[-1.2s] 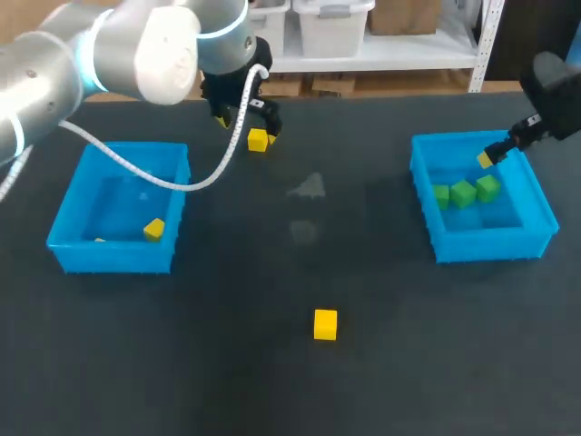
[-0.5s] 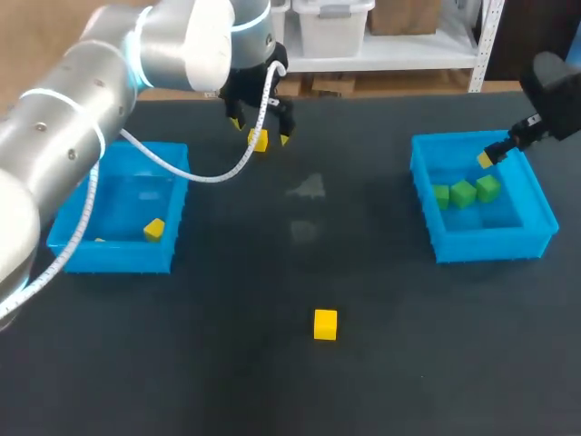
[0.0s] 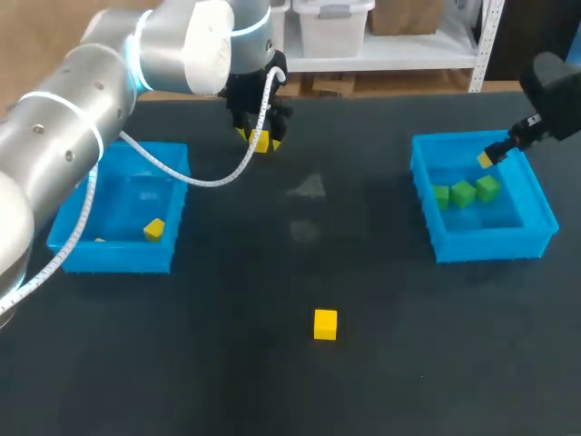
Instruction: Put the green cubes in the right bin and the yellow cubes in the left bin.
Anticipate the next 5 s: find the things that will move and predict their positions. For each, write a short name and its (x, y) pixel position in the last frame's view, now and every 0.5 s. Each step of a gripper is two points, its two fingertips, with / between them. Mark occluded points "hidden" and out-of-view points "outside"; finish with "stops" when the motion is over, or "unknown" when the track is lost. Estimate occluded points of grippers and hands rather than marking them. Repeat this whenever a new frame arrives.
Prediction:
yellow cube: (260, 141) (263, 126) (215, 96) (151, 140) (117, 233) (104, 234) stops
robot's left gripper: (248, 138)/(275, 147) (253, 127)/(266, 131) (210, 81)/(225, 86) (123, 136)/(140, 139) (104, 191)/(140, 197) (174, 143)/(216, 167) (228, 144)/(253, 182) (236, 185)/(240, 230) (259, 233)/(260, 286) (291, 287)/(293, 343) (307, 288)/(314, 342)

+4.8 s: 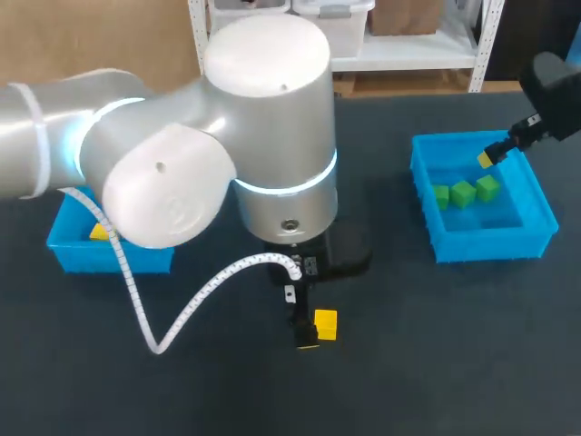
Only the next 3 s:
yellow cube: (325, 324) (325, 324) (325, 324) (318, 315) (278, 244) (189, 198) (129, 176)
robot's left gripper: (301, 287)/(306, 342) (316, 294)/(324, 348) (315, 300)/(324, 353) (314, 314)/(318, 332) (285, 246)/(292, 261) (165, 176)/(178, 186) (119, 181)/(138, 192)

